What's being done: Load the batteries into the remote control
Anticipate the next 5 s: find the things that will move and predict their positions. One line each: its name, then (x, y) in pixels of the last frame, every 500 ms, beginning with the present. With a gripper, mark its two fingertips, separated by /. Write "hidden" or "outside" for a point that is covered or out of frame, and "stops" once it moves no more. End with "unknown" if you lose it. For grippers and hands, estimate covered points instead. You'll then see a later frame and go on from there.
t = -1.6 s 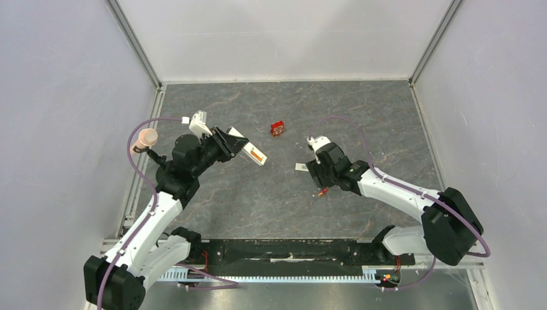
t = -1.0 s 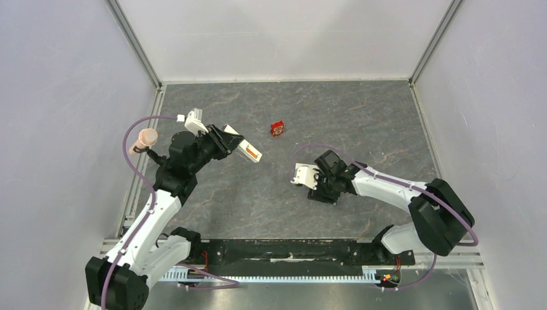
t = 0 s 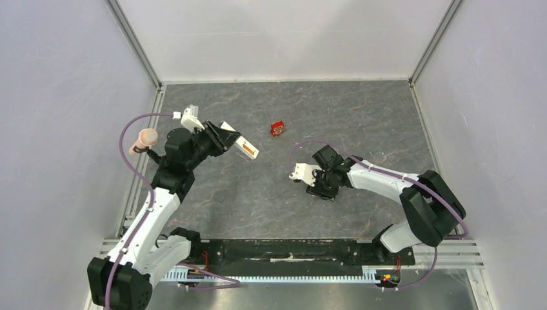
white remote control: (240, 140) (241, 140) (250, 147) (273, 164) (289, 175) (290, 175) (292, 173) (295, 167) (297, 158) (296, 144) (296, 144)
red-orange battery: hidden hidden (317, 190) (309, 186) (304, 184) (301, 187) (301, 186) (305, 178) (308, 168) (306, 153) (306, 151)
robot's left gripper: (235, 135)/(238, 133) (235, 135)/(239, 133) (248, 139)/(250, 137) (276, 160)/(278, 158) (291, 171)/(293, 170) (292, 170)/(294, 168) (292, 170)/(294, 168) (294, 165)/(296, 163) (298, 152)/(299, 149) (296, 140)/(296, 137) (296, 140)/(296, 136)
robot's right gripper: (322, 198)/(324, 190) (318, 192)/(318, 192) (305, 181)/(305, 181) (302, 172)/(302, 172) (300, 182)/(301, 182) (300, 188)/(301, 188) (298, 188)/(302, 187) (297, 176)/(305, 175) (309, 155)/(320, 155) stops

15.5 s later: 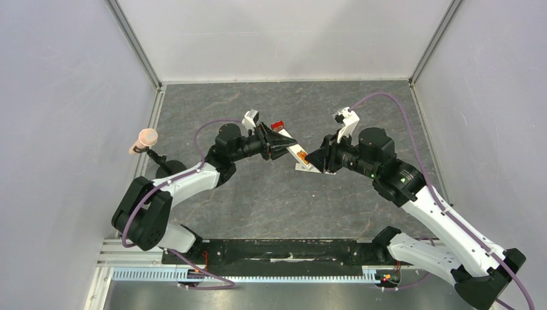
white remote control: (297, 149) (297, 149) (297, 149) (297, 150) (297, 150) (297, 150) (297, 150) (297, 150) (296, 152) (295, 155) (294, 161)
red-orange battery: (305, 156) (305, 156) (305, 156) (305, 156) (305, 157) (305, 157) (305, 157) (305, 157) (304, 158) (303, 163) (301, 171)
robot's left gripper: (296, 146)/(296, 142) (296, 146)/(297, 142) (296, 146)/(297, 142) (296, 147)/(296, 143) (296, 147)/(297, 143) (296, 147)/(297, 143) (296, 147)/(297, 143) (296, 147)/(296, 143) (295, 147)/(296, 144) (295, 150)/(297, 147) (293, 155)/(296, 155)
robot's right gripper: (306, 156)/(312, 153) (310, 159)/(312, 157) (310, 159)/(311, 158) (308, 158)/(309, 157) (306, 160)/(312, 157) (308, 161)/(311, 159) (309, 160)/(310, 160) (309, 159)/(310, 159) (308, 160)/(309, 160) (307, 166)/(307, 165) (302, 170)/(305, 169)

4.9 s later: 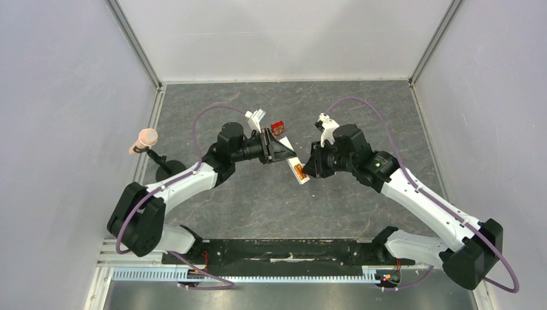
white remote control: (294, 160) (295, 164) (292, 167) (276, 158) (265, 170) (267, 170) (268, 172) (273, 181) (280, 192) (283, 198) (283, 198)
red-orange battery: (301, 170) (302, 176) (299, 181) (285, 168) (275, 176) hidden (277, 178) hidden hidden hidden (295, 197)
robot's left gripper: (294, 155)/(296, 154) (295, 158)/(297, 157) (295, 160)/(296, 161) (272, 150)/(275, 150) (262, 165)/(265, 162) (265, 165)/(268, 162) (265, 169)/(269, 166) (241, 172)/(252, 161) (234, 169)/(246, 159) (235, 169)/(248, 159) (255, 168)/(269, 161)
robot's right gripper: (303, 169)/(306, 168) (299, 165)/(312, 162) (295, 174)/(305, 163) (302, 160)/(318, 153) (284, 179)/(297, 165) (275, 186)/(286, 171) (277, 184)/(281, 179) (292, 195)/(294, 188) (297, 202)/(298, 195) (297, 208)/(299, 192) (319, 183)/(335, 176)

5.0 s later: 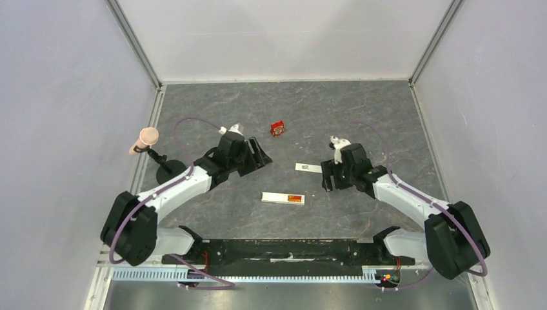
white battery cover: (315, 169) (315, 169) (315, 169) (316, 169) (314, 174) (310, 184) (304, 193) (298, 199) (296, 198) stops
robot's left gripper: (258, 167)/(271, 161) (279, 167)/(291, 163) (289, 164)/(298, 161) (298, 165)/(304, 163) (296, 168)/(301, 166) (293, 175)/(298, 173) (283, 187)/(289, 186) (277, 195)/(282, 194) (275, 197)/(280, 196) stops
robot's right gripper: (322, 185)/(339, 179) (330, 175)/(347, 179) (326, 167)/(338, 171) (325, 166)/(336, 169) (324, 173)/(334, 176) (320, 185)/(331, 188) (312, 194)/(322, 196) (306, 199)/(318, 201) (304, 192)/(316, 193) (305, 192)/(319, 193) (304, 198)/(315, 198)

